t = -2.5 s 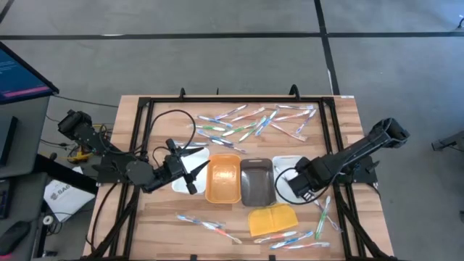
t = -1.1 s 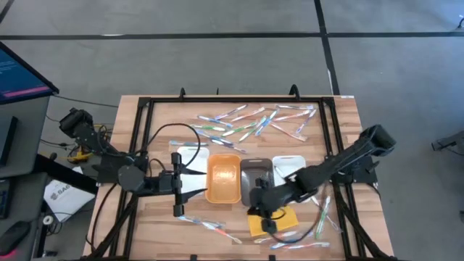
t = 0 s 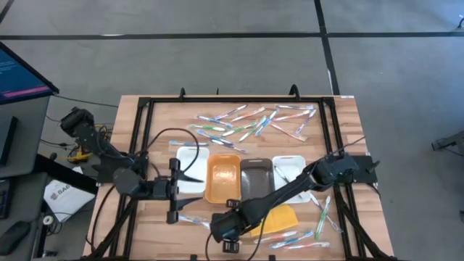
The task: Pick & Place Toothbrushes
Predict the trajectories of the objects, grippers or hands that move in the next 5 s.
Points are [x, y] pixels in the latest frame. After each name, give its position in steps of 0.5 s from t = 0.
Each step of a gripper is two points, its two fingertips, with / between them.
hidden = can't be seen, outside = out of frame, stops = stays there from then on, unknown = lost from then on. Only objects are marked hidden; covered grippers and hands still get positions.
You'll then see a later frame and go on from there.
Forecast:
orange and white wrapped toothbrush: [221, 232] [221, 232] [221, 232] [221, 233] [221, 234] [221, 235] [220, 233] [219, 230] [217, 228] [218, 224] [231, 214]
robot's left gripper: [203, 183]/[203, 198] [198, 190]/[196, 206] stops
robot's right gripper: [226, 232]/[226, 226] [225, 235]/[226, 229] [225, 235]/[227, 228] [223, 239]/[225, 229] [226, 241]/[228, 232] [224, 238]/[225, 234] [223, 234]/[223, 233] [222, 225]/[222, 225] [220, 226]/[220, 226] [223, 222]/[223, 222] [236, 213]/[236, 213]

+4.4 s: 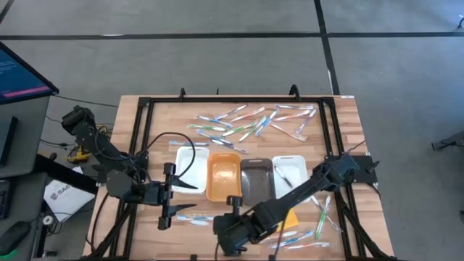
orange and white wrapped toothbrush: [215, 225] [228, 216] [240, 208] [247, 205] [245, 216] [240, 241] [237, 249] [235, 219] [229, 191] [220, 184] [216, 184]
robot's left gripper: [197, 189]/[196, 205] [197, 189]/[196, 205] [197, 189]/[196, 205] [197, 189]/[196, 205] [197, 190]/[196, 205] [197, 189]/[196, 205] [197, 189]/[196, 205] [203, 182]/[202, 197] [212, 181]/[211, 196] [213, 177]/[213, 191] [214, 175]/[214, 190]
robot's right gripper: [221, 224]/[221, 224] [233, 215]/[233, 215] [247, 206]/[247, 206] [250, 203]/[250, 203] [253, 216]/[253, 216] [248, 254]/[248, 254] [241, 251]/[241, 251] [243, 212]/[243, 212] [229, 191]/[229, 191] [220, 186]/[220, 186] [217, 185]/[217, 185]

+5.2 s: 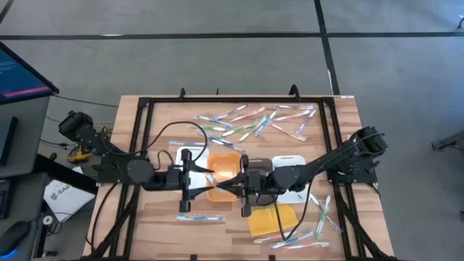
orange and white wrapped toothbrush: [216, 184] [216, 183] [216, 183] [215, 183] [211, 174] [206, 165] [202, 158] hidden hidden hidden [193, 158]
robot's left gripper: [216, 171]/[216, 185] [220, 170]/[221, 184] [218, 171]/[218, 184] [217, 177]/[217, 180] [217, 171]/[217, 173] [208, 161]/[209, 163] [206, 154]/[207, 155] [208, 149]/[209, 150] [207, 147]/[207, 148] [197, 150]/[198, 151] [195, 160]/[196, 161]
robot's right gripper: [217, 185]/[217, 185] [216, 184]/[216, 184] [216, 185]/[216, 185] [216, 184]/[216, 184] [216, 192]/[217, 179] [229, 188]/[229, 171] [245, 192]/[244, 177] [252, 178]/[252, 163] [255, 174]/[256, 159] stops

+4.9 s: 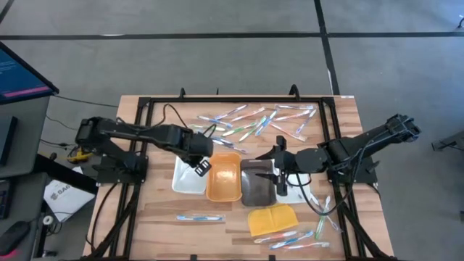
orange and white wrapped toothbrush: [193, 157] [192, 162] [194, 169] [191, 174] stops
robot's left gripper: [196, 159]/[197, 160] [194, 162]/[194, 163] [195, 165]/[195, 166] [189, 169]/[189, 169] [189, 170]/[190, 172] [190, 171]/[192, 173] [173, 162]/[173, 162] [159, 175]/[159, 175] [165, 183]/[165, 183] [170, 185]/[170, 185] [168, 191]/[168, 191]

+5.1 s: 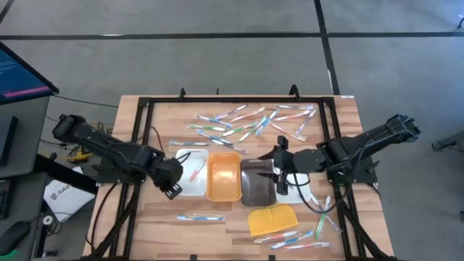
robot's left gripper: [170, 189]/[170, 189] [189, 168]/[189, 168] [204, 146]/[204, 146] [208, 144]/[208, 144] [211, 140]/[211, 140] [216, 139]/[216, 139] [217, 138]/[217, 138] [217, 139]/[217, 140] [215, 143]/[215, 143] [215, 152]/[215, 152] [214, 154]/[214, 154]
robot's right gripper: [257, 172]/[258, 158] [253, 143]/[256, 130] [252, 134]/[255, 122] [253, 133]/[255, 122] [253, 134]/[255, 123] [253, 135]/[255, 123] [252, 135]/[255, 123] [253, 135]/[255, 123] [249, 135]/[252, 124] [254, 136]/[256, 124] [252, 119]/[252, 107]

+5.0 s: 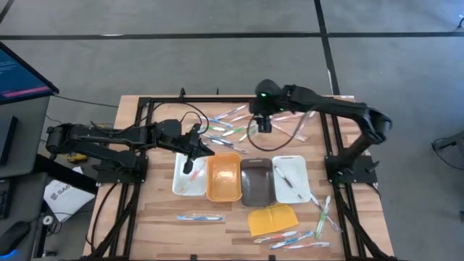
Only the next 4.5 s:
robot's right gripper: [252, 119]/[252, 107] [245, 122]/[243, 114] [243, 127]/[242, 121] [243, 131]/[242, 125] [245, 131]/[243, 125] [251, 130]/[250, 124] [253, 130]/[252, 125] [250, 130]/[249, 125] [249, 129]/[247, 124] [249, 126]/[248, 122]

